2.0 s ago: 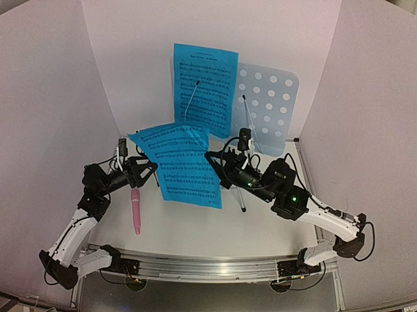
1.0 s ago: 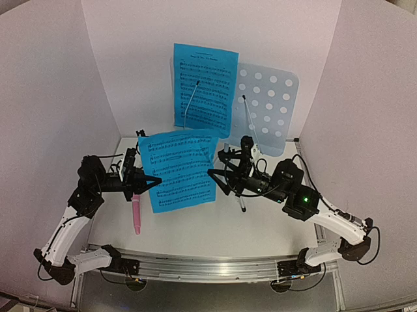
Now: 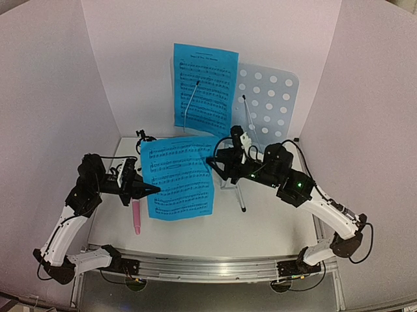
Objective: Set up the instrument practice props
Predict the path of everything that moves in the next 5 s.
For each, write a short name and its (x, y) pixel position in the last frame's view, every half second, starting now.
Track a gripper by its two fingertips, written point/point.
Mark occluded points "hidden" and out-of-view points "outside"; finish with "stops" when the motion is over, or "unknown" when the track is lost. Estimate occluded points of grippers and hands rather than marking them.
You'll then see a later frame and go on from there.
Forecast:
blue sheet music page: (180, 177) (180, 174) (184, 179) (180, 174) (183, 170) (184, 167) (188, 170) (209, 151) (255, 116) (269, 105) (276, 93)
left gripper: (160, 189)/(160, 190) (162, 184)/(162, 186) (163, 181)/(163, 183) (162, 182)/(162, 184) (164, 179)/(164, 181) (164, 176)/(164, 178) (167, 174)/(167, 176) (173, 156)/(174, 162) (184, 125)/(186, 140) (211, 120)/(216, 138) (238, 121)/(245, 137)
right gripper: (206, 161)/(207, 159) (209, 164)/(209, 162) (213, 169)/(214, 167) (207, 174)/(208, 172) (209, 170)/(209, 168) (211, 167)/(212, 164) (215, 168)/(216, 166) (235, 148)/(237, 145) (282, 112)/(284, 109) (292, 98)/(295, 96) (296, 94)/(299, 92)

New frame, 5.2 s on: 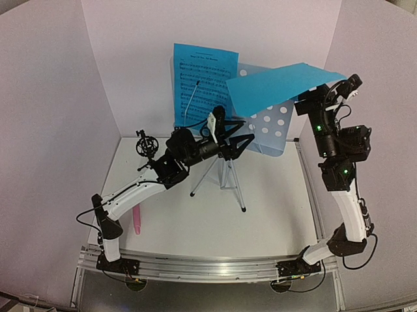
blue sheet music page: (279, 88) (278, 90) (280, 88) (289, 78) (278, 79) (276, 95) (271, 109) (269, 115) (273, 117) (268, 118) (263, 118)
left gripper: (246, 122)/(254, 136) (254, 124)/(258, 131) (259, 125)/(260, 129) stops
right gripper: (298, 93)/(300, 90) (292, 95)/(294, 92) (290, 93)/(292, 90) (293, 84)/(296, 82) (284, 83)/(286, 81) (290, 98)/(292, 96) (292, 105)/(294, 103) (294, 107)/(296, 106) (301, 108)/(302, 107) (295, 107)/(297, 106) (290, 106)/(292, 104)

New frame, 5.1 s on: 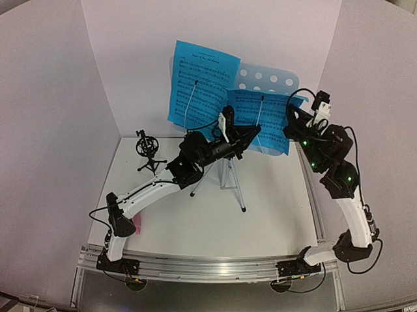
blue sheet music page: (262, 118) (260, 117) (261, 118) (260, 116) (262, 117) (262, 113) (261, 108) (261, 105) stops
left gripper: (261, 126)/(261, 129) (261, 126)/(261, 129) (261, 126)/(261, 129) (261, 126)/(261, 129) (261, 126)/(262, 129) (241, 122)/(244, 132) (220, 118)/(225, 136) (193, 112)/(202, 135) (163, 103)/(172, 115) (166, 105)/(169, 112) (169, 111)/(170, 112)
right gripper: (289, 105)/(291, 104) (287, 107)/(289, 106) (288, 107)/(290, 105) (287, 108)/(289, 106) (290, 108)/(295, 107) (290, 115)/(294, 113) (289, 122)/(292, 120) (288, 129)/(291, 127) (286, 135)/(288, 133) (286, 138)/(289, 136) (285, 139)/(288, 137)

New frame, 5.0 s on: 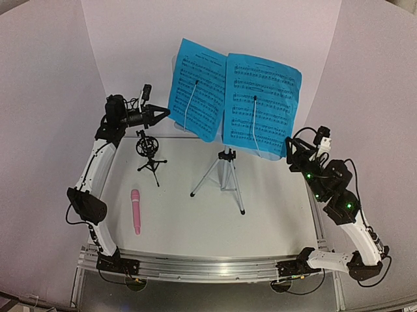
blue sheet music page: (261, 105) (260, 105) (260, 106) (249, 100) (231, 86) (212, 74) (181, 76) (143, 113) (140, 120) (137, 121) (136, 121)
blue sheet music title page: (199, 90) (198, 92) (198, 93) (195, 90) (185, 83) (173, 78) (158, 86) (140, 125) (135, 142) (133, 150) (131, 154)
pale blue tripod music stand: (233, 127) (233, 127) (233, 127) (227, 124) (216, 116) (205, 110) (187, 114) (170, 142) (171, 146) stops
left gripper: (169, 111)/(170, 112) (170, 113)/(170, 115) (171, 115)/(172, 117) (173, 115)/(173, 117) (172, 114)/(172, 116) (171, 109)/(172, 111) (169, 103)/(169, 105) (158, 105)/(159, 107) (147, 110)/(154, 115) (136, 125)/(146, 132) (123, 151)/(131, 163)
right gripper: (285, 139)/(288, 137) (285, 139)/(288, 137) (285, 135)/(287, 134) (271, 126)/(274, 124) (272, 127)/(274, 125) (247, 146)/(248, 140) (214, 163)/(213, 154) (215, 164)/(214, 155) (225, 153)/(223, 145) (241, 155)/(239, 147) (266, 178)/(267, 169)

